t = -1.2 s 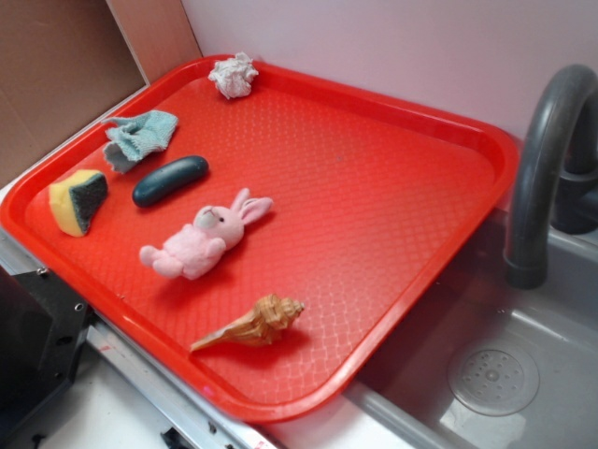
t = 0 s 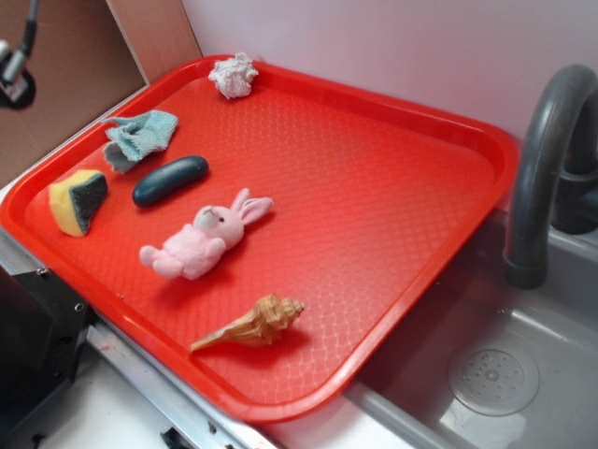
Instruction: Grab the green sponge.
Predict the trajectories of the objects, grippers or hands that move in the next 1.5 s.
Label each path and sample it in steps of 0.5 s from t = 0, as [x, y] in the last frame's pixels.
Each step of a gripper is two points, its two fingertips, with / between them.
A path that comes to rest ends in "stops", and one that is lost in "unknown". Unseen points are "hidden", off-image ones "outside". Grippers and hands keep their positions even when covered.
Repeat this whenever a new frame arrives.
robot's right gripper: outside/[17, 89] outside/[35, 143] [37, 173]/[91, 183] [64, 187]/[114, 201]

